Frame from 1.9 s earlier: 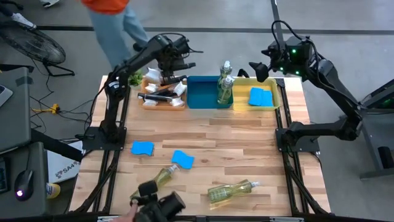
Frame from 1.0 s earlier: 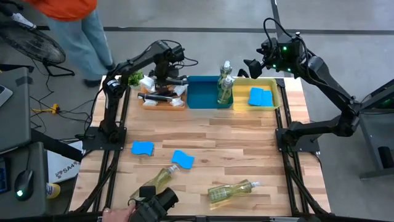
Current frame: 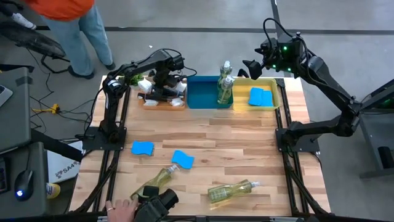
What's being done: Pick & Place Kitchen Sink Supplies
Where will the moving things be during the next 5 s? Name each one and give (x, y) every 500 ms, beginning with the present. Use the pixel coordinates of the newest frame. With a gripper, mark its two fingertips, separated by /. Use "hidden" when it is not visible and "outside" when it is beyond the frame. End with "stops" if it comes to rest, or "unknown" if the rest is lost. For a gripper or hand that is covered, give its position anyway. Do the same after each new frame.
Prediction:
robot's left gripper: (157, 85)/(156, 90) (156, 84)/(156, 91) (156, 88)/(155, 95) (166, 80)/(166, 88) (174, 92)/(175, 100) (179, 115)/(181, 124) (175, 142)/(179, 152) (158, 159)/(168, 174) (155, 175)/(167, 186) (154, 171)/(165, 182) (157, 172)/(167, 182)
robot's right gripper: (243, 61)/(254, 51) (242, 62)/(253, 52) (242, 64)/(253, 53) (243, 68)/(253, 57) (251, 77)/(260, 64) (253, 84)/(260, 71) (254, 86)/(260, 72) (254, 85)/(261, 72) (255, 88)/(261, 75) (254, 91)/(259, 77) (254, 91)/(258, 77)

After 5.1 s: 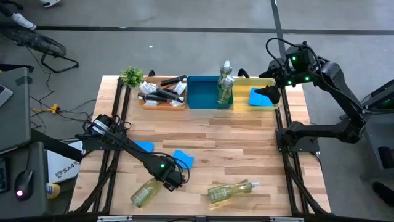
yellow dish soap bottle: (153, 186) (153, 186) (158, 184) (176, 142) (194, 100) (201, 69) (199, 69) (203, 76) stops
robot's left gripper: (157, 173)/(166, 182) (159, 175)/(165, 180) (164, 171)/(170, 177) (182, 137)/(189, 142) (195, 86)/(202, 91) (204, 57)/(210, 61) (201, 58)/(205, 62) (207, 65)/(209, 70) (207, 67)/(208, 73) (206, 68)/(208, 73) (205, 63)/(209, 74)
robot's right gripper: (254, 91)/(258, 77) (254, 91)/(258, 78) (254, 91)/(258, 78) (253, 89)/(258, 76) (251, 80)/(258, 67) (254, 70)/(265, 59) (255, 69)/(267, 57) (255, 69)/(267, 57) (256, 68)/(268, 56) stops

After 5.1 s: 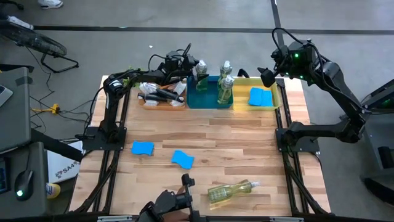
robot's left gripper: (205, 63)/(209, 74) (208, 63)/(211, 74) (207, 56)/(211, 68) (202, 42)/(206, 56) (189, 42)/(194, 52) (187, 70)/(192, 78) (188, 107)/(196, 114) (201, 130)/(210, 138) (205, 138)/(214, 147) (206, 137)/(214, 147) (207, 134)/(212, 147)
robot's right gripper: (258, 69)/(270, 57) (258, 69)/(270, 57) (258, 69)/(270, 58) (258, 69)/(270, 58) (252, 78)/(261, 64) (247, 95)/(248, 81) (251, 117)/(247, 102) (260, 131)/(256, 116) (264, 136)/(260, 121) (260, 145)/(257, 129) (257, 170)/(252, 154)

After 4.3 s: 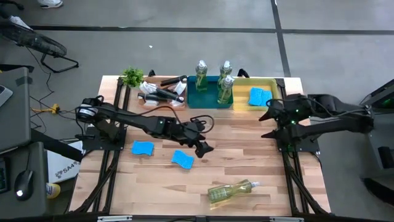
yellow dish soap bottle: (232, 191) (232, 191) (232, 191) (232, 191) (232, 191) (232, 191) (232, 191) (232, 189) (234, 183) (236, 176) (240, 156)
robot's left gripper: (206, 139)/(214, 149) (207, 134)/(213, 146) (204, 135)/(209, 148) (203, 137)/(211, 147) (206, 141)/(215, 148) (209, 152)/(217, 160) (208, 153)/(216, 161) (205, 155)/(213, 164) (205, 155)/(213, 164) (211, 154)/(218, 162) (221, 141)/(224, 151)
robot's right gripper: (261, 137)/(259, 121) (259, 161)/(254, 145) (256, 178)/(252, 162) (256, 188)/(249, 172) (253, 190)/(247, 173) (248, 201)/(243, 183) (247, 198)/(243, 181) (245, 195)/(243, 181) (248, 193)/(245, 181) (250, 179)/(248, 166) (261, 159)/(258, 147)

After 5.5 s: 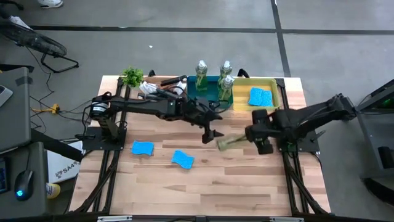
yellow dish soap bottle: (241, 139) (232, 123) (228, 122) (225, 120) (226, 120) (234, 111) (243, 99) (245, 91) stops
robot's left gripper: (222, 120)/(224, 135) (224, 117)/(224, 134) (219, 115)/(220, 132) (218, 118)/(219, 130) (218, 118)/(219, 129) (218, 117)/(220, 127) (236, 101)/(238, 112) (242, 90)/(242, 102) stops
robot's right gripper: (256, 141)/(254, 129) (248, 127)/(248, 115) (242, 126)/(241, 114) (240, 126)/(240, 113) (241, 126)/(240, 113) (244, 117)/(244, 99) (266, 100)/(273, 83) (252, 94)/(258, 76) (254, 91)/(257, 71) (250, 89)/(252, 75) (250, 89)/(252, 74)

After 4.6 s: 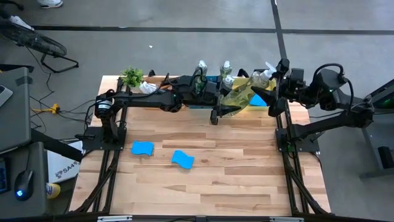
yellow dish soap bottle: (246, 93) (246, 93) (246, 93) (230, 93) (211, 92) (203, 91) (200, 89) stops
robot's left gripper: (242, 93)/(241, 104) (242, 90)/(242, 105) (240, 85)/(242, 101) (210, 63)/(217, 79) (174, 44)/(189, 58) (174, 49)/(188, 64) (174, 52)/(187, 67) stops
robot's right gripper: (250, 89)/(253, 74) (250, 89)/(252, 74) (246, 89)/(251, 76) (228, 94)/(234, 82) (204, 85)/(213, 77) (196, 80)/(206, 74) (193, 81)/(202, 73) stops

